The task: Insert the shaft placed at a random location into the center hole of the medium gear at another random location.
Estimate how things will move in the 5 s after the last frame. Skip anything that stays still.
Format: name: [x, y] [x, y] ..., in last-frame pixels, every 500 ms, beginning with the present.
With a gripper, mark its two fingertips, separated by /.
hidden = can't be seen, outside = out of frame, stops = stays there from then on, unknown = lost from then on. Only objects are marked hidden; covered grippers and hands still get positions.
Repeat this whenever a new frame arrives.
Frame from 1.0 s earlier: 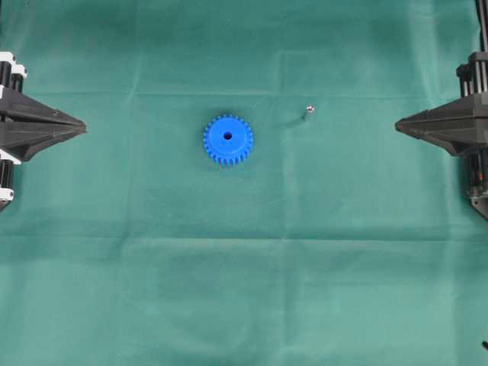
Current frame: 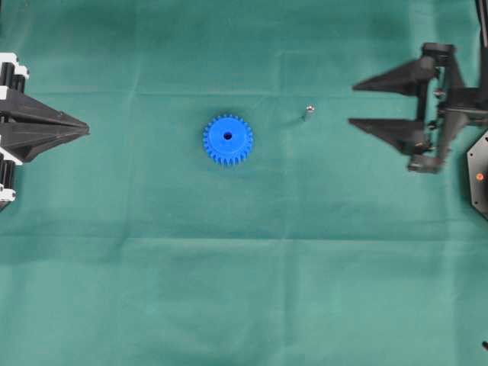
small metal shaft: [309, 114] [309, 114] [309, 114] [308, 114] [307, 108] [308, 98] [274, 113] [236, 125] [225, 131] [223, 134] [223, 129]
robot's right gripper: [343, 125]/[349, 81] [310, 128]/[321, 87] [297, 128]/[308, 91] [302, 112]/[303, 106] [301, 103]/[302, 97] [303, 93]/[305, 86] [270, 110]/[271, 103] [217, 127]/[218, 120] [213, 129]/[214, 122] [213, 134]/[214, 127] [212, 133]/[213, 126]

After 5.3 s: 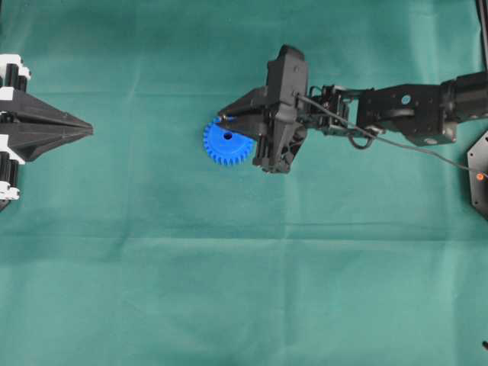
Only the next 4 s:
small metal shaft: [225, 124] [227, 124] [227, 123] [226, 122] [225, 123] [226, 129] [227, 133] [228, 136] [228, 136]
robot's right gripper: [214, 121]/[215, 114] [218, 122]/[219, 115] [215, 124]/[217, 117] [215, 116]/[217, 109] [215, 124]/[217, 117] [216, 128]/[217, 122] [218, 132]/[219, 126] [220, 134]/[221, 127] [215, 144]/[221, 106]

